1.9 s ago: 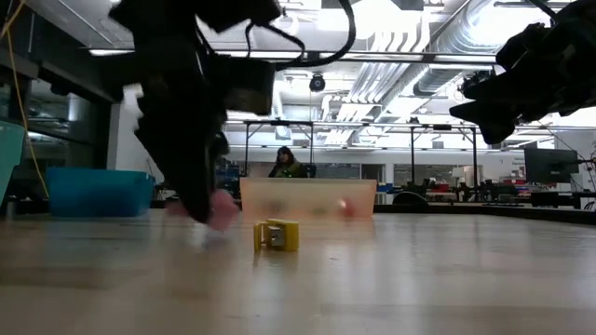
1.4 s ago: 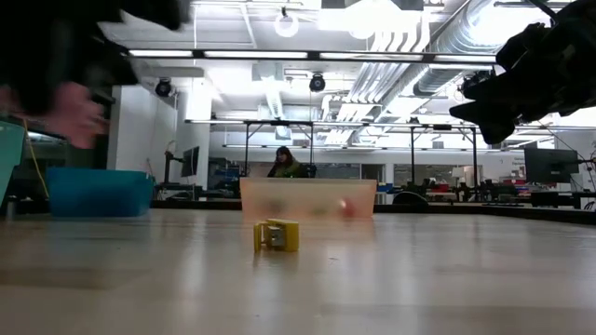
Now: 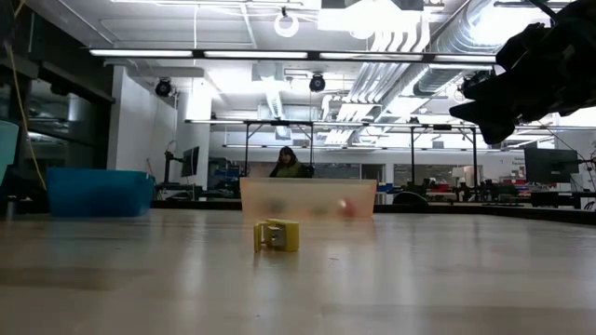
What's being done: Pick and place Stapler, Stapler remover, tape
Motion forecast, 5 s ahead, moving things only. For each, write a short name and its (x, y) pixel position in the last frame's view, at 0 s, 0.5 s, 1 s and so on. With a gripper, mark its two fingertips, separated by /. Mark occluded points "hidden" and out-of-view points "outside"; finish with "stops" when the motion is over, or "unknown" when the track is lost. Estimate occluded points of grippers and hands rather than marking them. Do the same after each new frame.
yellow staple remover: (277, 235) (277, 235) (277, 235) (277, 235) (277, 235) (277, 235) (276, 235) (273, 235) (295, 211) (317, 175) (313, 135)
robot's left gripper: outside outside outside (211, 75)/(184, 48) (293, 157)/(245, 156) (305, 184)/(243, 191) (311, 222)/(240, 235) (287, 238)/(246, 246) (280, 240)/(270, 242) (332, 176)/(330, 178) (312, 141)/(315, 140)

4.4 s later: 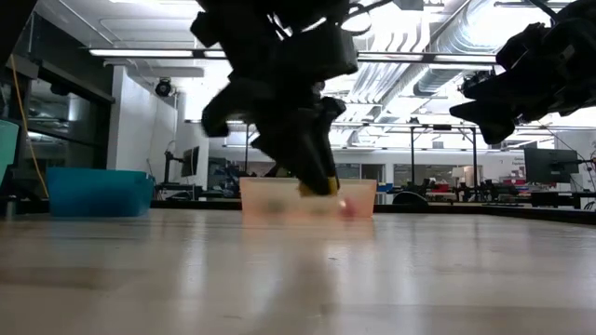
yellow staple remover: (319, 186) (313, 139) (312, 132) (312, 160) hidden hidden hidden hidden hidden hidden hidden
robot's left gripper: (328, 192)/(324, 194) (316, 141)/(318, 141) (313, 129)/(316, 128) (316, 164)/(319, 162) (312, 184)/(315, 183) (310, 186)/(323, 181) (352, 129)/(364, 118) (373, 64)/(386, 49) (301, 58)/(308, 39) (189, 87)/(185, 67) (162, 84)/(154, 64)

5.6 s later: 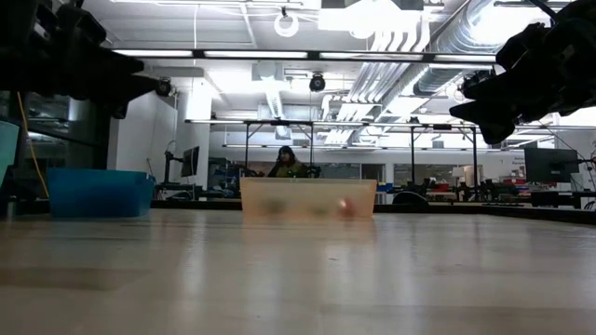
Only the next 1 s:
robot's left gripper: (156, 84)/(143, 68) (155, 91)/(142, 76) (153, 101)/(140, 88)

